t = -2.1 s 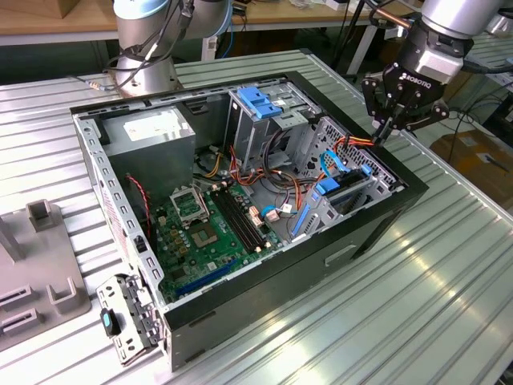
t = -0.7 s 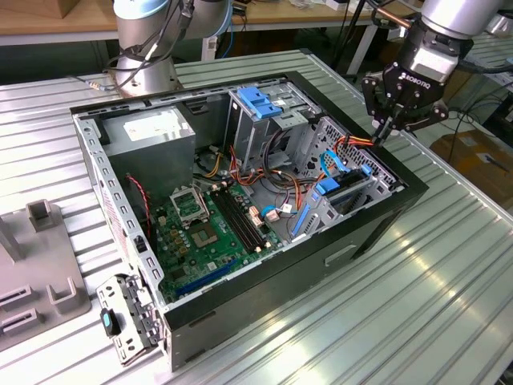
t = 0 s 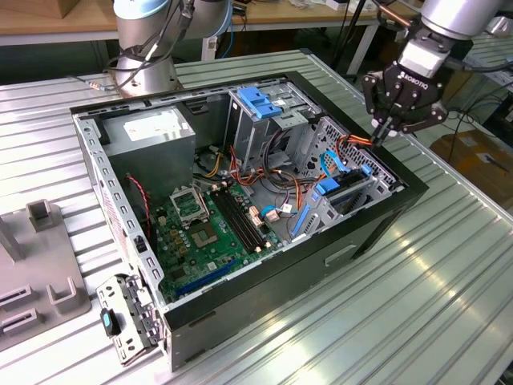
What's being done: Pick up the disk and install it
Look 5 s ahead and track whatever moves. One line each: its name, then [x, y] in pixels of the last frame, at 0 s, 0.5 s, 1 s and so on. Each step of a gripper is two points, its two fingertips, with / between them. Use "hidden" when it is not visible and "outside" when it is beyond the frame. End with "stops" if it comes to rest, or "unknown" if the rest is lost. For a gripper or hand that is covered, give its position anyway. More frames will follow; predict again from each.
black SATA power connector with coloured wires: [374, 144] [374, 144] [373, 144] [372, 145] [371, 145] [371, 145] [371, 145] [370, 145] [367, 147] [365, 148] [364, 149]

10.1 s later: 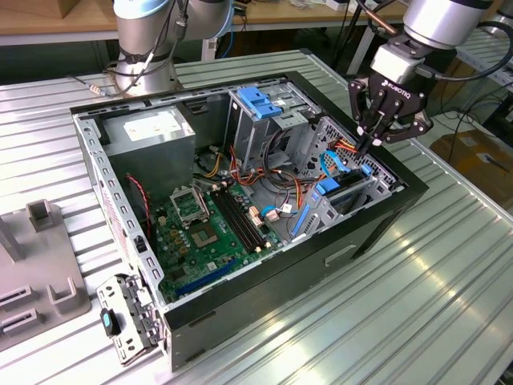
black SATA power connector with coloured wires: [359, 153] [358, 154] [356, 156] [354, 160] [354, 161] stops
gripper: [362, 148]/[365, 150] [362, 148]/[365, 150] [359, 150]/[362, 152] [358, 153]/[361, 156] [358, 154]/[360, 157] [358, 156]/[361, 159] stops

